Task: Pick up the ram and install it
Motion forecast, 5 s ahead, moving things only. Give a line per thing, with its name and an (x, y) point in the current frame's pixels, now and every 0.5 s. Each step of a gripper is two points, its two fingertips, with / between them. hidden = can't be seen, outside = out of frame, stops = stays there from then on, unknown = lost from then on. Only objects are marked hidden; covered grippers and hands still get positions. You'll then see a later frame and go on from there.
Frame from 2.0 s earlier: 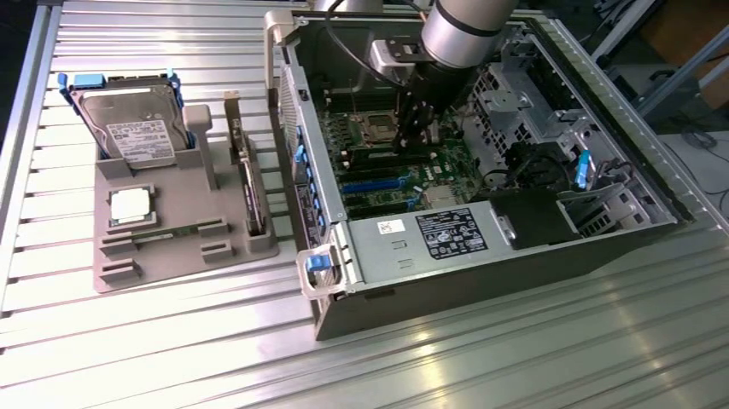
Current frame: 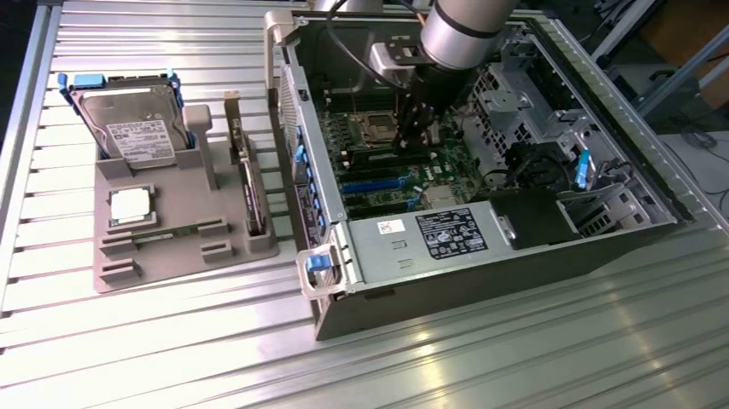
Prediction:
gripper: (399, 140)/(399, 141) (396, 140)/(396, 142) (396, 142)/(397, 143) (396, 142)/(397, 143) (396, 143)/(396, 145) (396, 141)/(397, 146) (401, 130)/(401, 130) (404, 125)/(404, 125) (424, 124)/(424, 124) (444, 123)/(444, 123) (457, 122)/(457, 122)

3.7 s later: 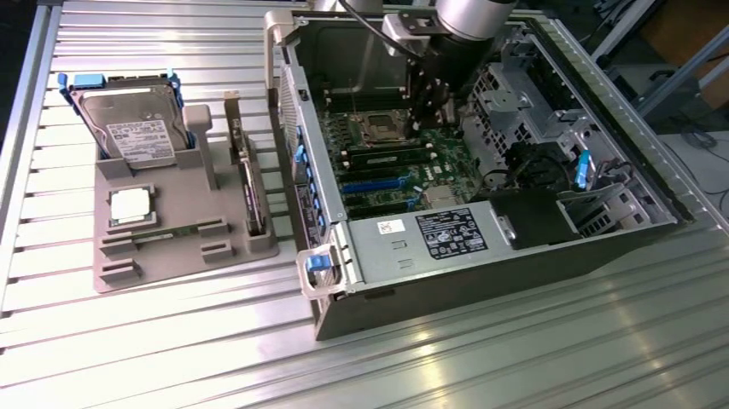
gripper: (411, 125)/(411, 125) (432, 124)/(432, 124) (453, 122)/(453, 123) (461, 122)/(461, 122) (472, 109)/(472, 109) (479, 100)/(479, 101) (479, 100)/(479, 100) (472, 103)/(472, 103) (450, 113)/(450, 113) (441, 123)/(441, 123) (437, 130)/(437, 130)

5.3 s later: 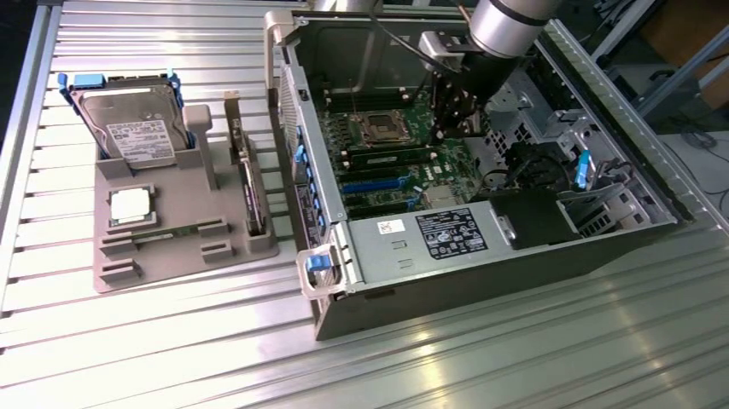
gripper: (434, 134)/(434, 134) (432, 138)/(432, 138) (432, 138)/(432, 138) (420, 137)/(421, 137) (395, 139)/(395, 139) (377, 140)/(378, 140) (368, 142)/(369, 142) (368, 144)/(368, 144) (368, 144)/(368, 144) (387, 137)/(387, 137) (411, 135)/(411, 135)

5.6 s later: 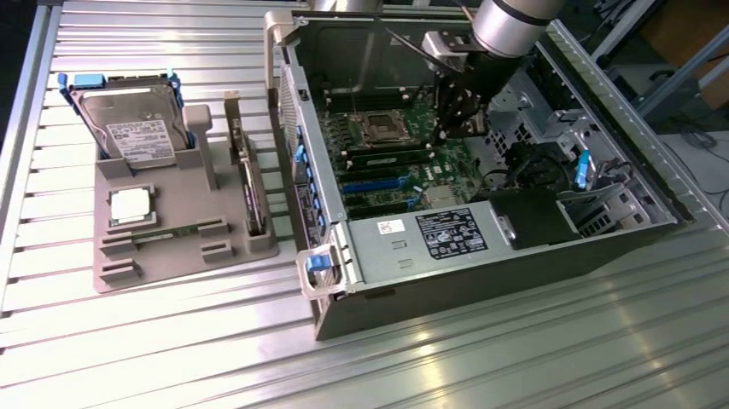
gripper: (437, 133)/(437, 133) (453, 129)/(453, 129) (467, 118)/(467, 118) stops

